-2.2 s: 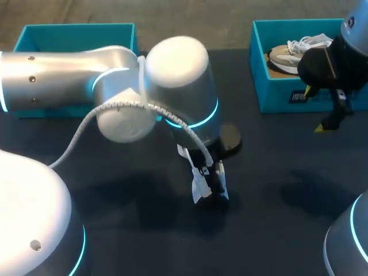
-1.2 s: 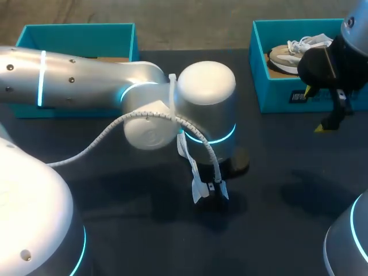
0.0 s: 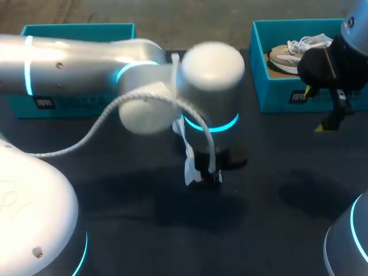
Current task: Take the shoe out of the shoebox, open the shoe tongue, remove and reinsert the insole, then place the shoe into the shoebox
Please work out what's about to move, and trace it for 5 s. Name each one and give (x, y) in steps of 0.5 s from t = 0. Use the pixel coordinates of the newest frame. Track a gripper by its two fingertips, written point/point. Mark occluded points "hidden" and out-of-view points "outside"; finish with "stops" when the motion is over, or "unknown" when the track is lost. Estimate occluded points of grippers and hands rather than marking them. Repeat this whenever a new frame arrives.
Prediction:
white sneaker with black logo: (198, 145) (187, 115) (169, 96) (155, 88) (134, 79) (99, 66) (55, 56) (27, 50) (21, 45) (14, 37) (8, 29)
robot's left gripper: (207, 182)/(208, 188) (191, 153)/(192, 159) (172, 138)/(172, 145) (160, 133)/(160, 139) (130, 119)/(129, 125) (86, 102)/(84, 107) (39, 89)/(36, 93) (6, 79)/(3, 83) (7, 78)/(4, 82) outside outside

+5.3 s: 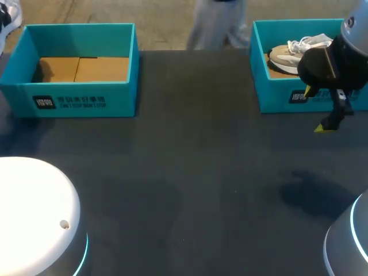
white sneaker with black logo: (3, 24) (6, 24) (11, 23) (18, 23) (22, 25) (26, 28) (31, 30) (39, 35) (51, 47) (63, 59) (71, 69)
robot's left gripper: outside outside outside outside outside outside outside outside (3, 47)/outside (20, 64)/(15, 63) (29, 74)/(24, 73)

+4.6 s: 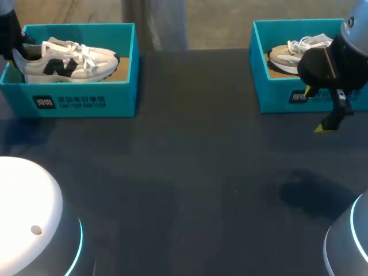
white sneaker with black logo: (66, 61) (72, 71) (76, 79) stops
robot's left gripper: (23, 66)/(17, 66) (30, 76)/(24, 76) (34, 85)/(29, 84) (37, 89)/(32, 89) (44, 88)/(30, 86) (47, 71)/(20, 69) (38, 54)/(9, 54) (22, 38)/outside (16, 30)/outside stops
robot's right gripper: (319, 130)/(310, 99) (319, 130)/(310, 99) (319, 130)/(310, 99) (319, 130)/(310, 99) (319, 130)/(310, 99) (319, 130)/(310, 99) (319, 130)/(310, 99) (319, 130)/(310, 99) (325, 122)/(318, 90) (352, 90)/(345, 61) (350, 60)/(359, 37)

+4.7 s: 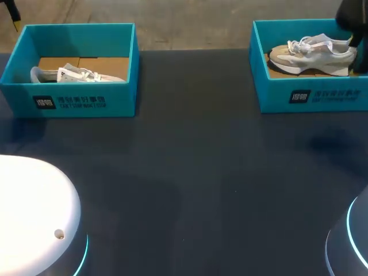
robot's right gripper: (353, 76)/(353, 49) (348, 58)/(361, 36) (344, 40)/(367, 23) (342, 23)/outside (341, 18)/outside (341, 29)/outside (345, 33)/outside (346, 37)/(360, 39) (347, 42)/(361, 44) (342, 42)/(367, 45) (341, 41)/(367, 44)

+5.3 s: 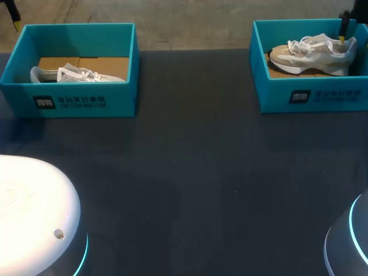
beige sneaker: (315, 56) (315, 56) (315, 56) (315, 55) (315, 55) (313, 49) (316, 35) (316, 26) (315, 16) (315, 13) (306, 16)
robot's right gripper: (344, 42)/(366, 45) (347, 46)/(360, 46) (346, 53)/(358, 53) (345, 58)/(357, 58) (352, 58)/(356, 57) (352, 50)/(356, 50) (359, 37)/(362, 36) (363, 21)/(367, 20) (362, 12)/(366, 11) (362, 11)/(366, 10) (354, 15)/(358, 14)

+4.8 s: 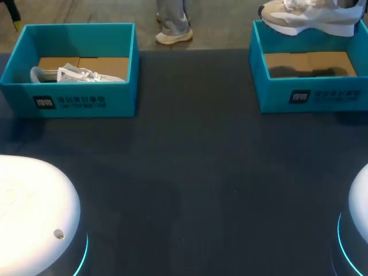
beige sneaker: (314, 13) (295, 21) (273, 33) (241, 51) (212, 70) (191, 92) (184, 104) (179, 110) (174, 128) (170, 149) (173, 165)
robot's right gripper: (361, 12)/(365, 11) (344, 19)/(348, 18) (324, 32)/(328, 31) (296, 47)/(301, 46) (269, 66)/(274, 65) (252, 92)/(257, 91) (242, 111)/(247, 110) (241, 112)/(246, 112) (235, 127)/(240, 126) (229, 145)/(233, 145) (228, 163)/(232, 162)

